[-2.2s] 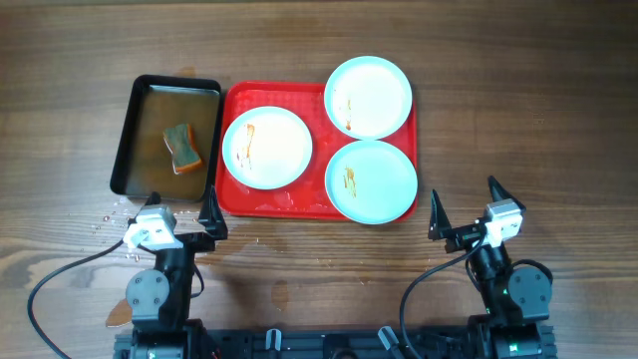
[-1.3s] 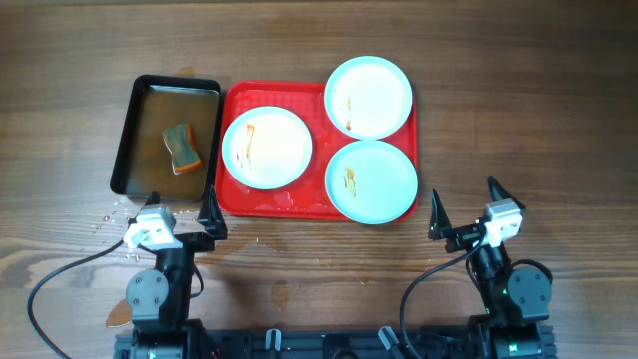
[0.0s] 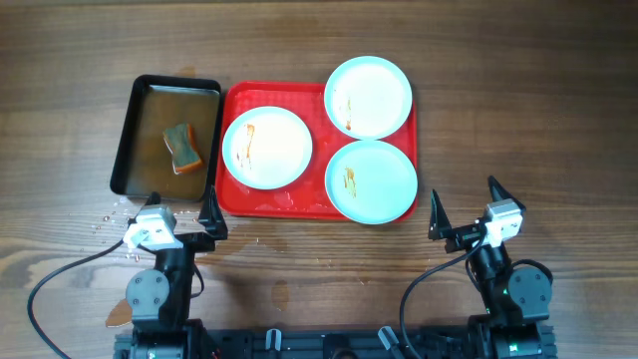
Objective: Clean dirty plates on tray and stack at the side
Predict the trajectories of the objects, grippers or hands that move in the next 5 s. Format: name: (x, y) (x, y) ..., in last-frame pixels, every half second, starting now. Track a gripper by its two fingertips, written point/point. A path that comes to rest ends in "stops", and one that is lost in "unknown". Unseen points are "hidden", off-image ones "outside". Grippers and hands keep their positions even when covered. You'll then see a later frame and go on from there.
robot's left gripper: (158, 193)/(208, 187) (158, 193)/(208, 187) (158, 193)/(208, 187) (158, 193)/(208, 187) (159, 192)/(209, 187) (162, 181)/(214, 182) (159, 141)/(211, 128) (168, 140)/(216, 122) (132, 140)/(175, 114) (138, 144)/(176, 121) (157, 146)/(177, 134)
robot's right gripper: (434, 190)/(488, 178) (434, 190)/(488, 178) (434, 190)/(488, 178) (439, 188)/(493, 178) (435, 188)/(490, 173) (430, 163)/(489, 134) (379, 89)/(415, 62) (295, 120)/(330, 105) (299, 119)/(325, 113) (307, 141)/(316, 140) (311, 147)/(311, 147)

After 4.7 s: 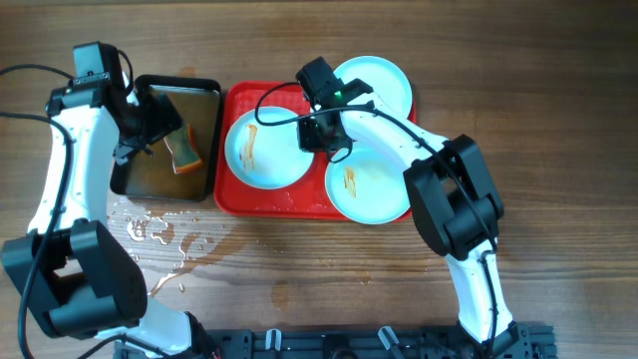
green and orange sponge: (182, 149) (182, 149) (184, 146) (180, 140) (173, 131) (172, 129) (184, 123) (215, 127) (252, 140) (250, 167) (249, 148)
robot's left gripper: (140, 146)/(178, 123) (171, 143)/(189, 133) (181, 141)/(187, 138) (185, 147)/(185, 147) (185, 123)/(185, 123) (169, 113)/(170, 113) (184, 113)/(185, 113) (197, 111)/(197, 111) (260, 136)/(260, 136) (247, 170)/(247, 170) (244, 134)/(244, 134)

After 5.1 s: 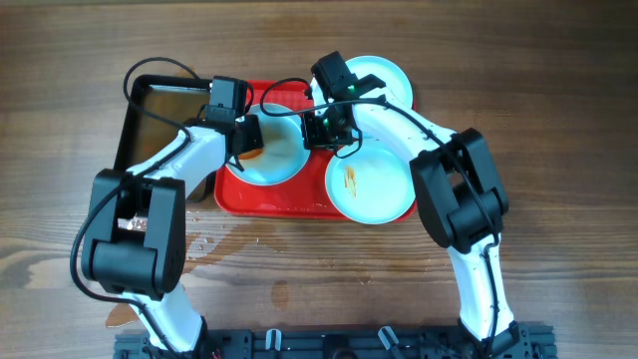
green and orange sponge: (249, 142) (258, 142) (254, 141) (245, 169) (268, 152) (264, 154) (260, 155) (222, 134) (194, 138) stops
light blue plate: (265, 145) (266, 149) (267, 153) (268, 163) (265, 155) (265, 155) (264, 155) (264, 155) (259, 156) (280, 117) (289, 104)
robot's left gripper: (243, 134)/(244, 134) (264, 146)/(265, 146) (249, 137)/(249, 137) (250, 174)/(250, 174) (262, 143)/(262, 143) (244, 178)/(244, 178) (262, 154)/(263, 154) (221, 126)/(221, 126) (184, 130)/(184, 130) stops
robot's right gripper: (307, 146)/(308, 146) (308, 147)/(309, 147) (308, 147)/(309, 147) (306, 149)/(307, 149) (307, 148)/(307, 148) (306, 149)/(307, 149) (306, 149)/(307, 149) (304, 148)/(308, 148) (301, 152)/(301, 152) (326, 116)/(326, 116) (331, 97)/(331, 97)

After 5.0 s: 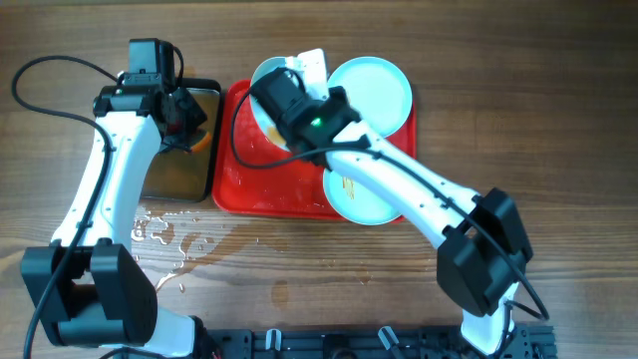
green and orange sponge: (195, 135) (195, 135) (195, 135) (207, 131) (218, 128) (224, 128) (233, 133) (236, 134) (237, 134) stops
light blue plate: (289, 104) (296, 80) (297, 90) (387, 110) (477, 131) stops
light blue plate: (369, 182) (369, 182) (369, 182) (369, 182) (369, 182) (369, 182) (369, 182) (338, 174) (300, 164) (286, 156) (287, 150)
robot's left gripper: (184, 125)/(184, 125) (184, 125)/(184, 125) (184, 125)/(184, 125) (192, 125)/(192, 125) (209, 118)/(209, 118) (214, 118)/(214, 118) (230, 123)/(230, 123) stops
robot's right gripper: (331, 97)/(331, 97) (331, 86)/(331, 86) (340, 90)/(340, 90) (490, 87)/(490, 87) (512, 156)/(514, 158) (464, 147)/(474, 153) (409, 180)/(421, 184) (405, 194)/(405, 194) (337, 161)/(337, 161) (329, 153)/(346, 156) (331, 149)/(334, 149)

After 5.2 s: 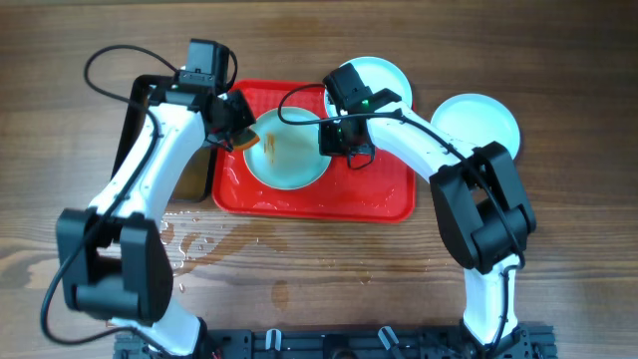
green and orange sponge: (242, 133) (261, 146) (270, 148) (266, 147) (282, 148) (285, 154) (283, 161) (266, 153) (238, 132) (218, 116) (222, 120)
robot's left gripper: (239, 124)/(239, 124) (265, 140)/(265, 140) (282, 156)/(282, 156) (259, 139)/(259, 139) (291, 151)/(291, 151) (267, 148)/(267, 148) (280, 164)/(280, 164) (264, 141)/(264, 141) (231, 105)/(232, 105) (211, 105)/(211, 105) (215, 108)/(215, 108)
robot's right gripper: (332, 148)/(332, 148) (329, 149)/(329, 149) (329, 150)/(329, 150) (327, 148)/(328, 148) (328, 148)/(328, 148) (327, 148)/(328, 148) (326, 150)/(326, 150) (325, 149)/(326, 149) (320, 149)/(330, 150) (320, 154)/(321, 154) (355, 128)/(356, 128)

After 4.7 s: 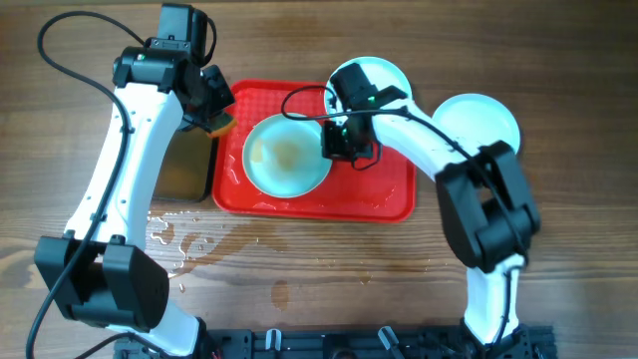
green and orange sponge: (220, 119) (223, 122) (225, 125) (226, 126) (226, 127) (233, 127) (241, 127) (245, 126) (253, 124) stops
light blue plate: (287, 156) (306, 141) (325, 127) (326, 100) (325, 83) (388, 87) (456, 116) (474, 134) stops
light blue plate: (368, 98) (368, 98) (368, 98) (368, 98) (368, 98) (368, 98) (368, 98) (368, 98) (368, 98) (360, 110) (328, 138)
robot's left gripper: (212, 108)/(212, 107) (220, 109)/(220, 109) (221, 114)/(221, 114) (221, 116)/(221, 116) (221, 116)/(221, 116) (229, 114)/(229, 114) (238, 118)/(238, 118) (242, 117)/(242, 117) (250, 115)/(250, 115) stops
robot's right gripper: (330, 154)/(331, 154) (374, 127)/(375, 127) (374, 125)/(374, 125) (373, 112)/(374, 112) (372, 77)/(373, 77) (418, 98)/(418, 98) (526, 136)/(527, 137) (501, 140)/(516, 150) (391, 108)/(413, 117) (393, 136)/(395, 137) (353, 150)/(369, 154)

